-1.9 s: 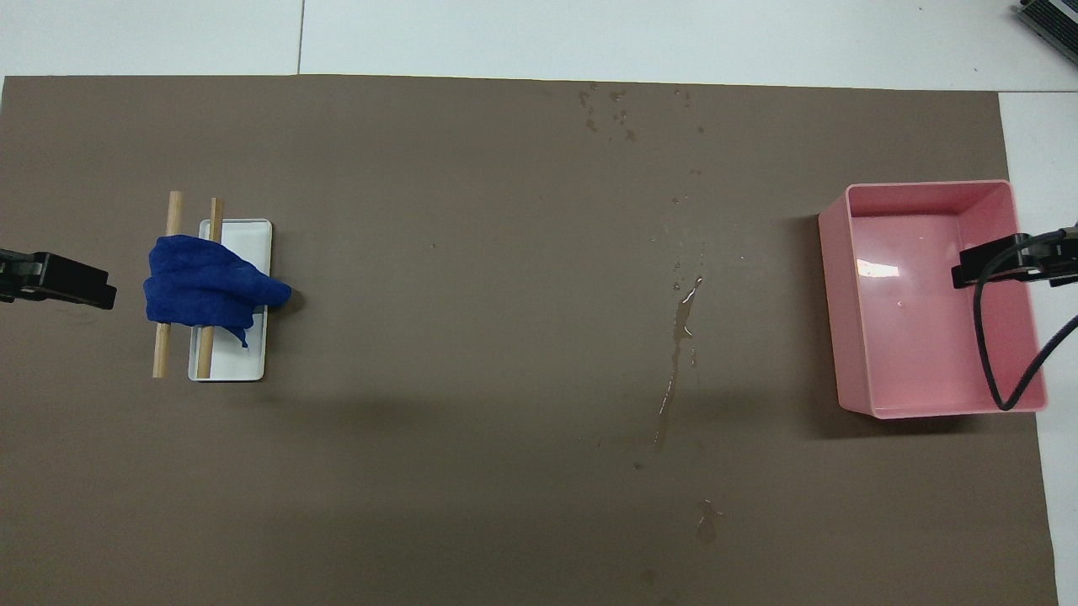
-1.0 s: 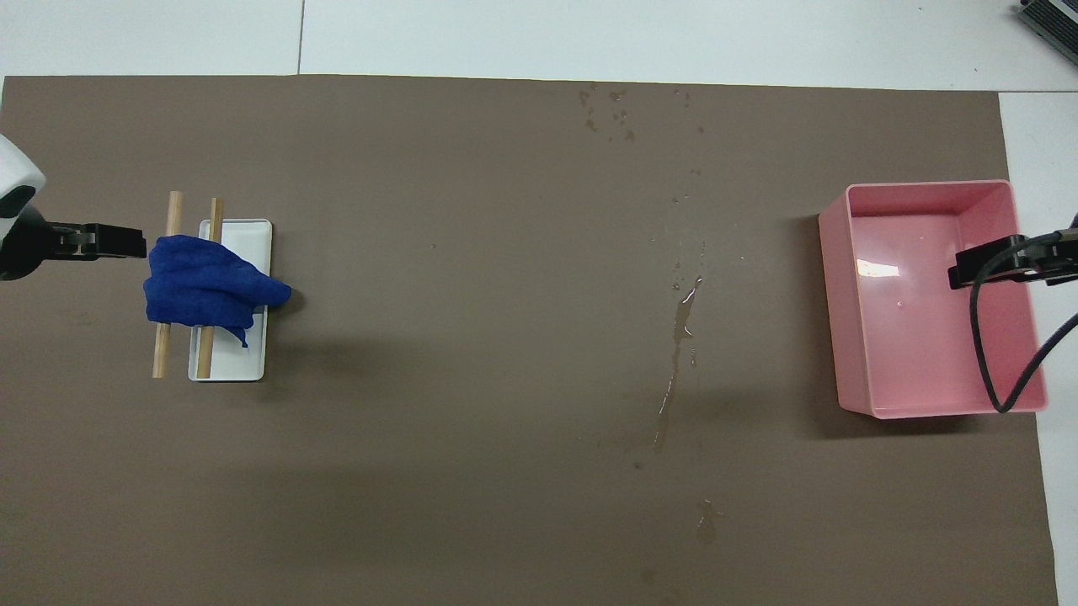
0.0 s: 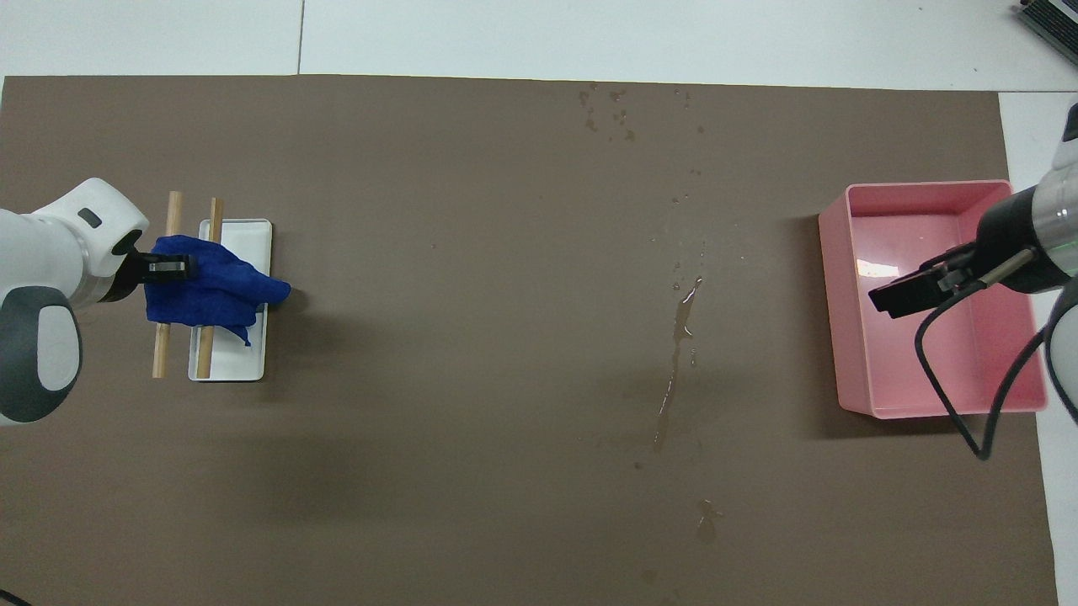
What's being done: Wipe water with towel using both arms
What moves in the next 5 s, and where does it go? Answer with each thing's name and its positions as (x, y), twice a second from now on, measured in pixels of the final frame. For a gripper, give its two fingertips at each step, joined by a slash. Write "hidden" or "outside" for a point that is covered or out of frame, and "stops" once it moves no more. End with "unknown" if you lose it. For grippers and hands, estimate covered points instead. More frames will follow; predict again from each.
blue towel: (209, 284) (207, 283) (209, 284) (209, 284) (208, 284) (207, 283) (217, 273) (273, 248) (358, 262) (414, 287) (427, 288)
robot's left gripper: (184, 268)/(142, 270) (171, 267)/(150, 268) (143, 256)/(142, 256) (142, 253)/(136, 253) (177, 255)/(120, 259) (156, 255)/(150, 255) (165, 244)/(161, 246) (223, 203)/(222, 208) (301, 218)/(301, 224) (389, 262)/(389, 269) (399, 272)/(399, 279)
robot's right gripper: (951, 261)/(879, 299) (909, 265)/(826, 271) (820, 270)/(749, 237) (705, 295)/(654, 231) (626, 299)/(601, 216) (531, 291)/(529, 201) (492, 287)/(496, 200) (440, 320)/(441, 236) (426, 329)/(426, 245) (422, 331)/(421, 247) (420, 302)/(417, 266)

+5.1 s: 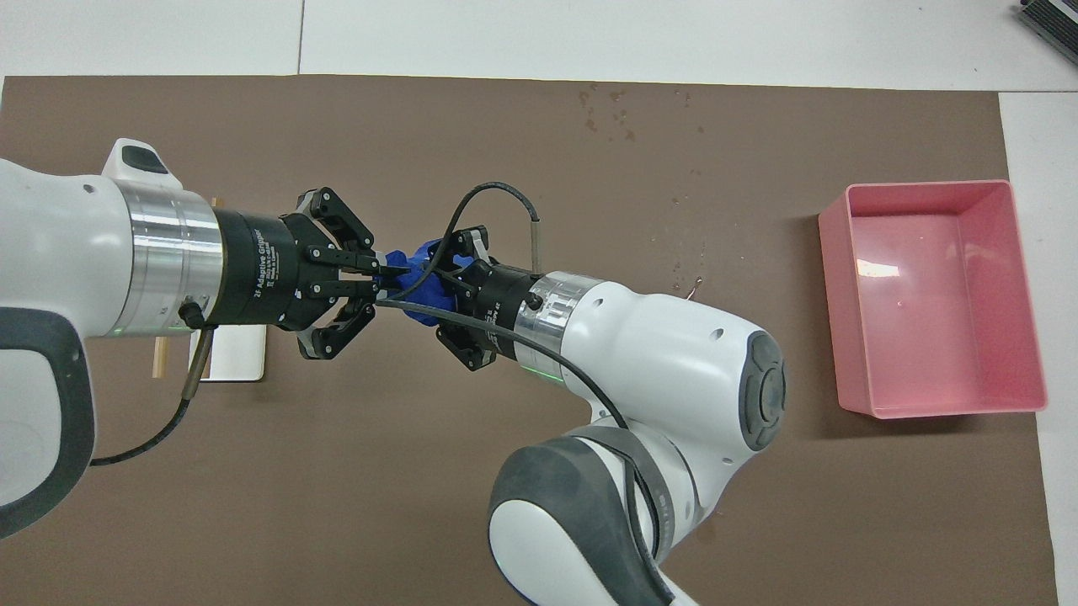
blue towel: (428, 286) (461, 310) (608, 333) (662, 321) (701, 299) (696, 282) (694, 292) (677, 318) (656, 357) (628, 400) (594, 437)
robot's left gripper: (398, 272)/(399, 279) (381, 254)/(379, 300) (305, 219)/(263, 299) (216, 266)/(131, 293) (166, 271)/(74, 274) (192, 280)/(102, 278) (166, 280)/(75, 283) (153, 279)/(60, 281) stops
robot's right gripper: (420, 295)/(417, 270) (467, 322)/(458, 309) (611, 350)/(597, 347) (713, 328)/(700, 334) (716, 311)/(706, 318) (712, 286)/(703, 294) (705, 310)/(695, 316) (681, 338)/(671, 341) (659, 377)/(648, 379) (624, 436)/(612, 436) (585, 464)/(574, 461)

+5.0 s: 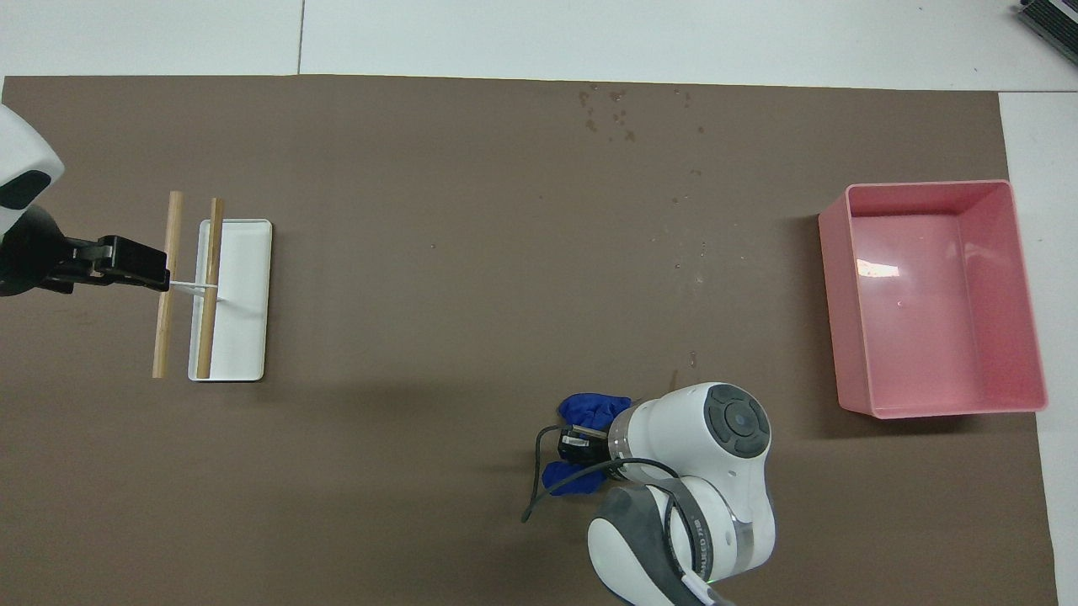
blue towel: (591, 439) (630, 411) (688, 372) (722, 357) (690, 380) (644, 410) (633, 414) (683, 380) (751, 342) (826, 307) (902, 268)
robot's right gripper: (584, 464)/(573, 460) (636, 436)/(625, 438) (710, 386)/(700, 393) (747, 371)/(736, 377) (717, 398)/(706, 399) (628, 449)/(617, 447) (623, 453)/(612, 452) (712, 395)/(702, 398) (756, 363)/(746, 368) (853, 332)/(840, 337) (939, 277)/(927, 286)

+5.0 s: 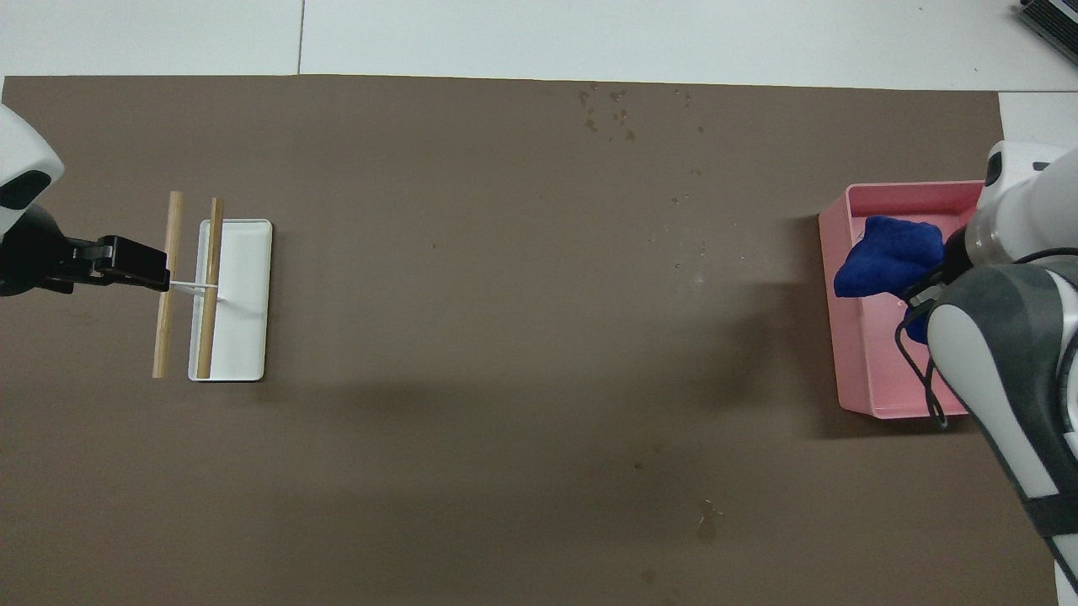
blue towel: (896, 269) (966, 254) (925, 271) (908, 299) stops
robot's right gripper: (929, 283)/(917, 291) (996, 266)/(985, 274) (946, 283)/(935, 289) (960, 275)/(922, 294) (1007, 217)/(941, 252) (974, 233)/(897, 267) (975, 278)/(892, 306) (968, 285)/(886, 315) (984, 272)/(898, 298) (978, 266)/(892, 286) (961, 267)/(876, 287)

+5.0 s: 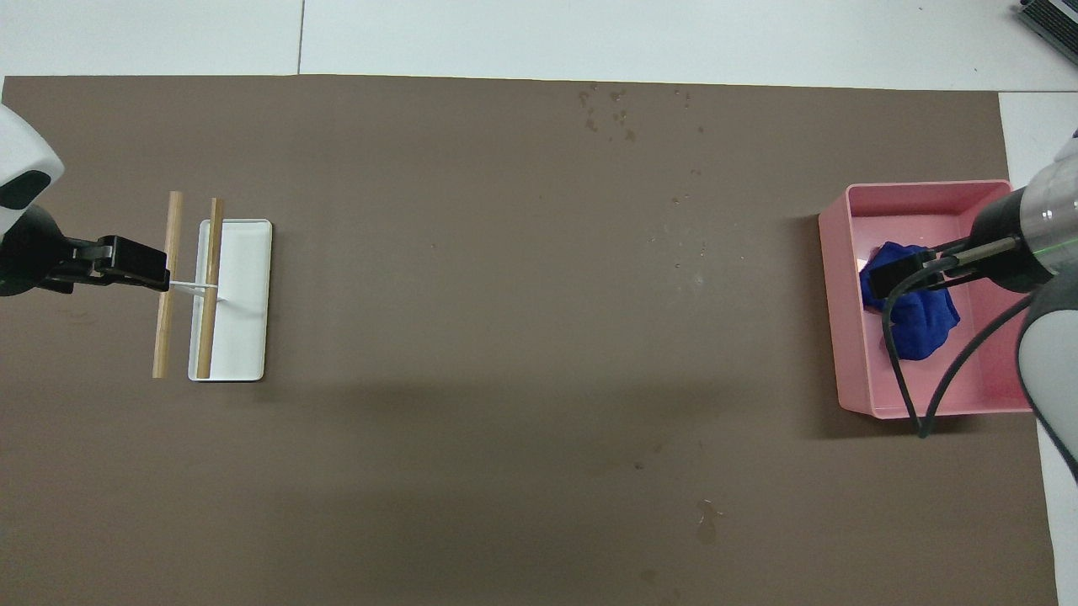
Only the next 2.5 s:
robot's right gripper: (963, 267)/(877, 287) (978, 267)/(893, 284) (981, 266)/(896, 282) (979, 263)/(893, 280) (979, 263)/(894, 280) (992, 255)/(905, 270)

